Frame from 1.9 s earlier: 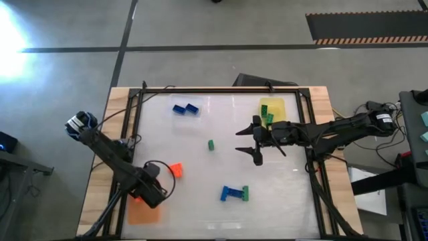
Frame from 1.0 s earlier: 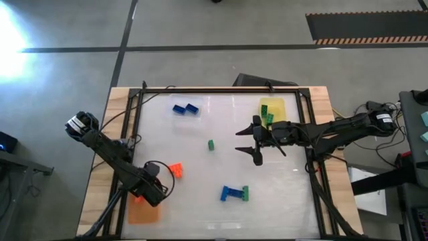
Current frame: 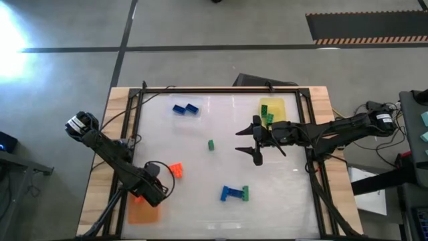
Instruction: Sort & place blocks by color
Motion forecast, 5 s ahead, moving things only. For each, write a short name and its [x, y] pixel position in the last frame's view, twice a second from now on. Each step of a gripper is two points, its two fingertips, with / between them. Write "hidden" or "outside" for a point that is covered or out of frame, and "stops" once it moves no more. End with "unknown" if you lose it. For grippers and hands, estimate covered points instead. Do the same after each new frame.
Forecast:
robot's left gripper: [147, 187]/[152, 190] [146, 187]/[154, 191] [149, 189]/[157, 194] [168, 183]/[175, 189] [181, 162]/[186, 169] [211, 153]/[211, 162] [206, 143]/[209, 151] [208, 142]/[211, 151] [212, 138]/[217, 148] [216, 139]/[219, 145] [222, 146]/[223, 152]
robot's right gripper: [235, 148]/[236, 135] [236, 148]/[236, 135] [235, 148]/[236, 135] [235, 148]/[236, 135] [236, 148]/[236, 136] [235, 150]/[235, 138] [234, 151]/[234, 139] [233, 151]/[234, 139] [233, 151]/[234, 139] [233, 151]/[234, 139] [235, 156]/[236, 144]

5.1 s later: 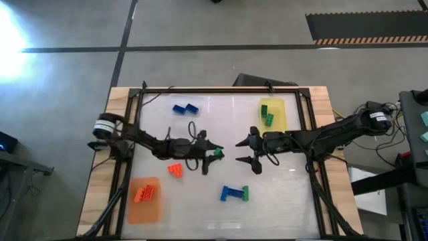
green block: [218, 152] [216, 143] [214, 137] [215, 137] [215, 137] [221, 137] hidden hidden hidden [278, 111] [278, 111]
robot's left gripper: [224, 148]/[224, 154] [218, 133]/[220, 139] [217, 131]/[220, 137] [218, 130]/[220, 136] [218, 131]/[220, 138] [212, 127]/[217, 140] [205, 123]/[210, 136] [205, 124]/[210, 137] [203, 134]/[208, 145] [205, 143]/[208, 155] [206, 151]/[207, 163]
robot's right gripper: [235, 158]/[235, 147] [221, 150]/[224, 138] [217, 145]/[221, 133] [212, 142]/[215, 132] [213, 139]/[215, 134] [221, 140]/[223, 135] [256, 116]/[260, 113] [268, 115]/[276, 111] [262, 118]/[271, 112] [246, 149]/[249, 139] [232, 183]/[231, 172]

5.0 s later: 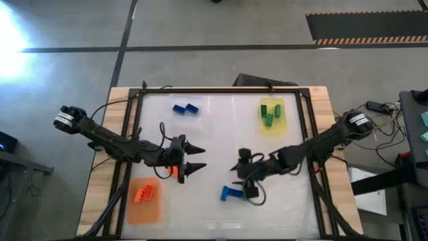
blue block: [224, 193] [224, 193] [222, 191] [217, 180] [212, 169] [210, 163] [211, 163] [211, 163] [215, 163] [221, 159] [222, 158]
robot's left gripper: [206, 151]/[207, 163] [206, 150]/[207, 163] [206, 150]/[207, 163] [206, 150]/[207, 163] [206, 150]/[207, 163] [206, 149]/[207, 163] [206, 149]/[207, 163] [206, 148]/[207, 162] [206, 148]/[207, 163] [211, 155]/[213, 170] [218, 147]/[221, 161]
robot's right gripper: [232, 183]/[231, 172] [228, 199]/[222, 187] [224, 196]/[218, 186] [218, 185]/[218, 183] [217, 177]/[216, 176] [211, 166]/[213, 157] [211, 165]/[214, 156] [209, 167]/[212, 158] [214, 165]/[215, 161] [220, 160]/[220, 155] [220, 164]/[220, 158]

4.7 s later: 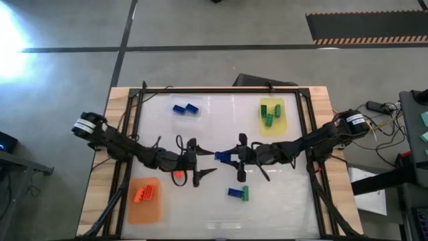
blue block: [223, 157] [222, 159] [222, 161] hidden hidden hidden hidden hidden hidden [174, 110] [174, 110]
robot's left gripper: [216, 153]/[218, 167] [219, 147]/[222, 161] [221, 152]/[221, 166] [221, 155]/[221, 163] [219, 147]/[220, 153] [180, 102]/[184, 104] [174, 100]/[180, 103] [176, 99]/[182, 102] [191, 113]/[196, 119] [207, 140]/[210, 148] [208, 143]/[211, 151]
robot's right gripper: [220, 160]/[221, 155] [220, 164]/[220, 158] [220, 164]/[220, 158] [220, 164]/[220, 157] [223, 157]/[225, 147] [232, 149]/[235, 139] [231, 150]/[235, 139] [231, 157]/[233, 147] [234, 166]/[235, 156] [249, 184]/[248, 174] [250, 189]/[246, 180]

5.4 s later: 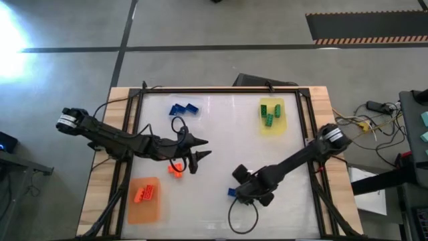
green block: hidden hidden hidden hidden hidden [267, 100] hidden hidden hidden hidden [273, 110]
robot's right gripper: [251, 191]/[243, 184] [249, 194]/[242, 188] [247, 192]/[245, 190] [256, 179]/[253, 177] [255, 128]/[255, 125] [272, 103]/[274, 101] [274, 108]/[276, 105] [273, 105]/[277, 100] [262, 109]/[266, 104] [247, 137]/[249, 130] [240, 173]/[239, 165]

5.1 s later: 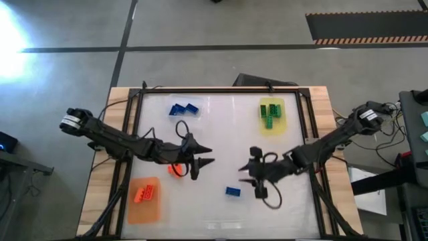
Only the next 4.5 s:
blue block: [233, 191] [233, 191] [233, 191] [233, 191] [233, 191] [233, 191] [228, 189] [218, 165] [207, 136] hidden
robot's left gripper: [212, 151]/[214, 159] [228, 181]/[228, 191] [230, 187]/[230, 196] [233, 187]/[233, 196] [233, 184]/[232, 196] [234, 186]/[234, 196] [229, 186]/[229, 192] [218, 162]/[218, 168] [196, 117]/[199, 121] [176, 98]/[180, 102]
robot's right gripper: [240, 179]/[239, 171] [245, 195]/[243, 187] [246, 196]/[245, 188] [246, 196]/[245, 188] [246, 195]/[245, 187] [244, 187]/[244, 179] [235, 185]/[233, 177] [239, 157]/[237, 149] [250, 143]/[250, 134] [250, 142]/[250, 134]

